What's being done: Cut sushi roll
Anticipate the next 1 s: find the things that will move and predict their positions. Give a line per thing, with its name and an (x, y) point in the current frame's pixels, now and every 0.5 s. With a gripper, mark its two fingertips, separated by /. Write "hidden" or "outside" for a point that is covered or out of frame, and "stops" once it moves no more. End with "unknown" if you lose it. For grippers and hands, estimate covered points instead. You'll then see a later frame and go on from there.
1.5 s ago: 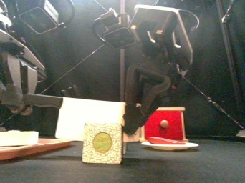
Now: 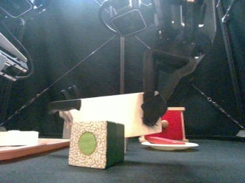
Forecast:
toy cleaver with black handle: (113, 114) (104, 101) (95, 90)
left gripper: outside (12, 58)/(33, 70) (20, 66)/(41, 77)
right gripper: (149, 125)/(152, 123) (138, 111)/(142, 110) (129, 101)/(133, 100)

